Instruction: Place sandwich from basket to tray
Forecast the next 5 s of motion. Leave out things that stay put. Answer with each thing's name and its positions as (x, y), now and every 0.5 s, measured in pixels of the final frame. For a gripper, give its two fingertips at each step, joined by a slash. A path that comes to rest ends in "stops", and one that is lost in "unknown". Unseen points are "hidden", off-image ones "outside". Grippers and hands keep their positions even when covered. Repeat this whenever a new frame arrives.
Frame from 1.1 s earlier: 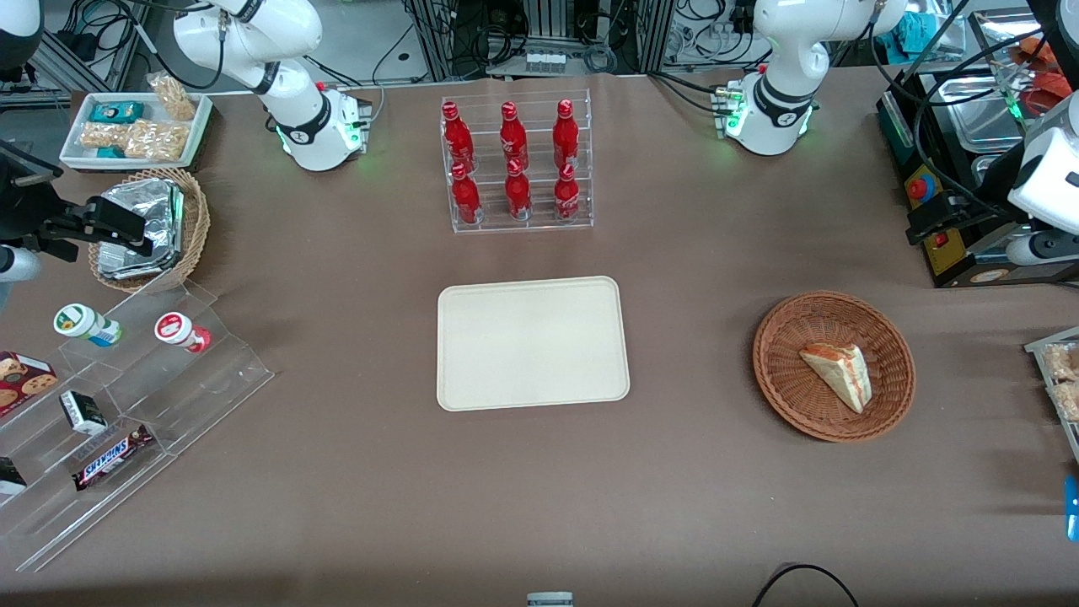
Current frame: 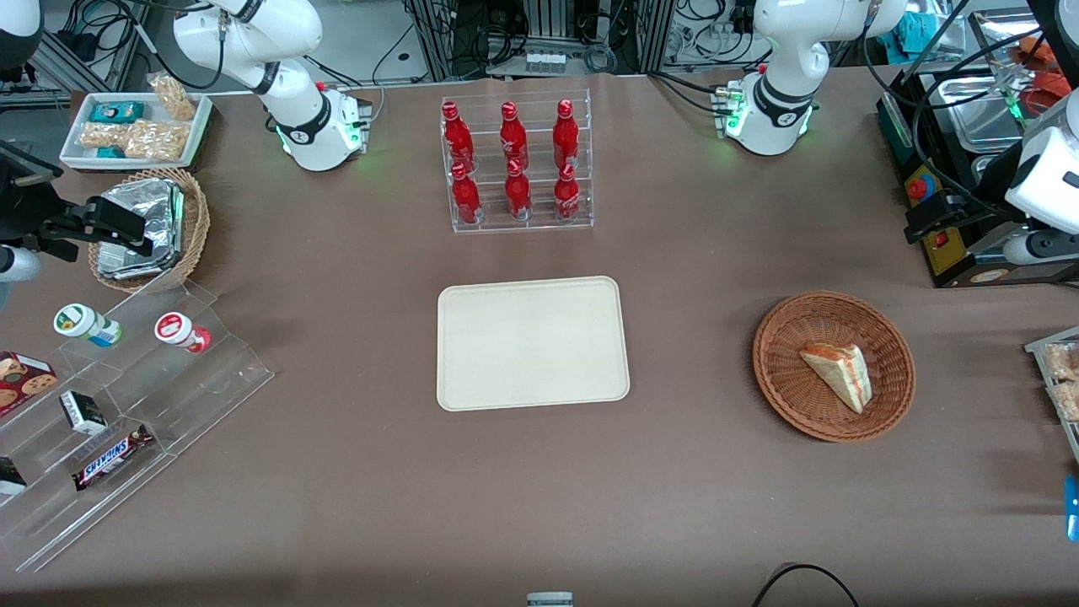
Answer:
triangular sandwich: (840, 373) (840, 373) (840, 373) (840, 373) (840, 373) (839, 370) (817, 358) (713, 354) (602, 350) (560, 344) (537, 337)
gripper: (911, 237)/(977, 227) (906, 241)/(972, 231) (881, 287)/(940, 277) (853, 346)/(903, 336) (845, 376)/(877, 346) (831, 379)/(848, 354) (829, 348)/(836, 342) (712, 339)/(720, 337) (596, 341)/(604, 339) (531, 328)/(538, 326) (521, 319)/(528, 318)

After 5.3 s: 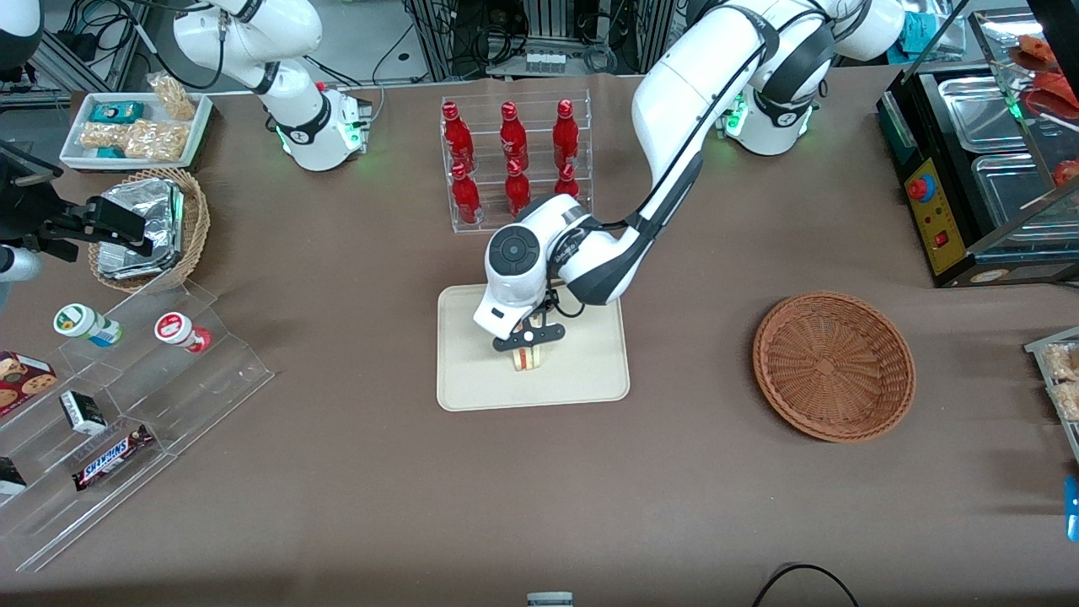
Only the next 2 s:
gripper: (512, 320)/(532, 316) (504, 317)/(552, 307) (596, 320)/(646, 303) (696, 314)/(749, 304) (794, 280)/(852, 277)

